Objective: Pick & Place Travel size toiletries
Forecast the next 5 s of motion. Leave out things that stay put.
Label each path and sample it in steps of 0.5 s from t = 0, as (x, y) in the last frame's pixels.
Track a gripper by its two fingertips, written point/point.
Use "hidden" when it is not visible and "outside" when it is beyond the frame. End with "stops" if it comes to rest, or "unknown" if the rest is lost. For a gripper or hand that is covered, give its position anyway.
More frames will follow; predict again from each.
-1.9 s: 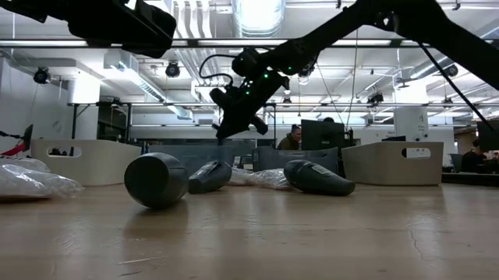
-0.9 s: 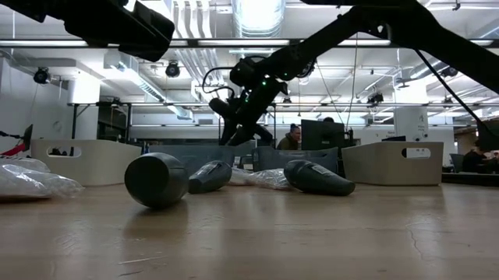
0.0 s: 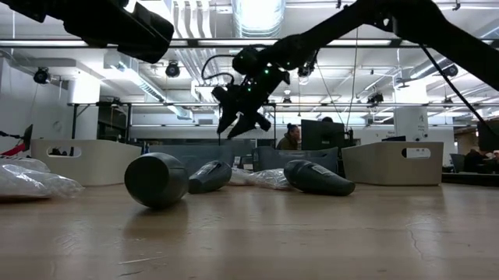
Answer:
clear plastic toiletry pouch: (276, 179) (276, 179) (276, 179) (276, 179) (276, 179) (276, 179) (276, 179) (276, 179) (277, 176) (280, 169) (282, 162)
robot's left gripper: (167, 48)/(156, 42) (167, 49)/(155, 43) (167, 49)/(156, 42) (177, 47)/(169, 41) (184, 53)/(178, 47) (186, 50)/(180, 45) (172, 19)/(164, 12) (122, 22)/(113, 15) (102, 36)/(92, 30) (98, 42)/(87, 37) (98, 43)/(87, 38)
robot's right gripper: (218, 131)/(228, 136) (238, 119)/(246, 124) (287, 105)/(291, 109) (325, 124)/(327, 128) (329, 132)/(330, 136) (315, 110)/(315, 113) (280, 137)/(281, 138) (274, 146)/(277, 148) (276, 165)/(283, 168) (274, 189)/(278, 188) (276, 163)/(277, 163)

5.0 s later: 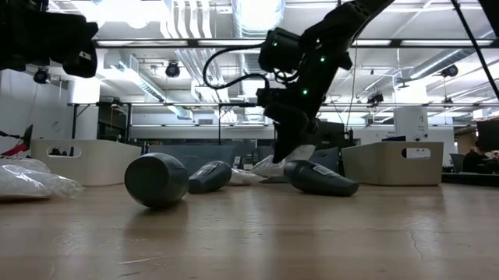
clear plastic toiletry pouch: (282, 162) (290, 142) (298, 123) (300, 106) (298, 99) (302, 103) (306, 109) (307, 126) (309, 143) (309, 153) (308, 157)
robot's right gripper: (276, 163)/(277, 163) (283, 150)/(283, 150) (294, 127)/(295, 127) (291, 103)/(291, 104) (287, 96)/(288, 96) (292, 100)/(293, 100) (294, 100)/(295, 100) (293, 127)/(294, 127) (296, 147)/(298, 147) (294, 146)/(302, 147) (294, 143)/(303, 145)

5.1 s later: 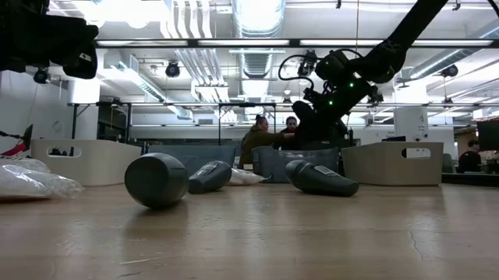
plastic-wrapped white toiletry: (242, 177) (242, 177) (242, 177) (242, 177) (242, 177) (243, 176) (244, 176) (246, 174) (245, 157) (273, 110) (297, 91)
robot's right gripper: (293, 141)/(301, 143) (278, 135)/(284, 138) (259, 122)/(261, 123) (254, 105)/(254, 106) (245, 131)/(247, 128) (236, 174)/(237, 167) (238, 181)/(239, 176) (239, 179)/(239, 178) (247, 153)/(247, 153) (276, 106)/(276, 106) (310, 80)/(309, 80)

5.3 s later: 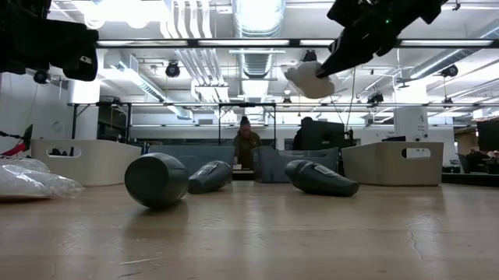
plastic-wrapped white toiletry: (312, 79) (304, 95) (307, 124) (310, 141) (312, 145) (313, 151) (315, 156) stops
robot's right gripper: (316, 76)/(316, 77) (303, 88)/(303, 88) (308, 126)/(308, 126) (307, 141)/(308, 140) (310, 145)/(311, 144) (310, 149)/(312, 146) (310, 145)/(316, 142) (313, 119)/(320, 119) (318, 111)/(323, 114) (332, 116)/(333, 123) (349, 90)/(343, 102)

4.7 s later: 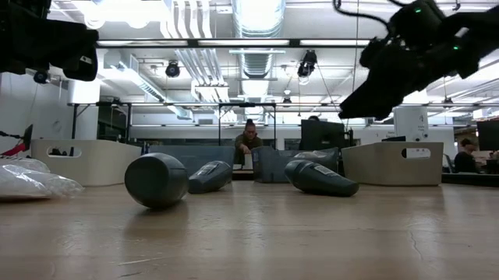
robot's left gripper: (98, 52)/(87, 47) (98, 52)/(87, 47) (99, 52)/(88, 46) (113, 61)/(105, 55) (135, 68)/(128, 62) (106, 73)/(95, 64) (61, 112)/(47, 105) (32, 146)/(18, 143) (33, 162)/(11, 160) (24, 183)/(4, 184) (23, 179)/(22, 179)
robot's right gripper: (340, 109)/(338, 117) (359, 90)/(350, 103) (369, 100)/(355, 114) (395, 73)/(365, 90) (398, 68)/(366, 81) (397, 75)/(368, 88) (395, 76)/(370, 87) (393, 77)/(371, 87) (392, 77)/(372, 86) (395, 76)/(370, 87) (397, 74)/(368, 88)

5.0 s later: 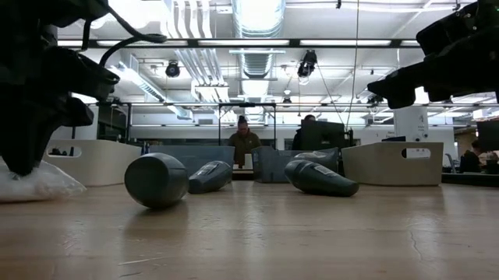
plastic-wrapped white toiletry: (31, 181) (39, 174) (41, 163) (109, 120) (177, 77) (230, 41) (236, 33) (259, 48) (272, 79) (278, 117) (277, 151)
robot's left gripper: (23, 179)/(22, 179) (43, 169)/(43, 169) (49, 156)/(48, 156) (125, 91)/(125, 91) (210, 36)/(210, 36) (229, 34)/(229, 34) (235, 27)/(235, 27) (253, 45)/(253, 45) (271, 70)/(271, 70) (272, 117)/(273, 117) (273, 136)/(277, 137)

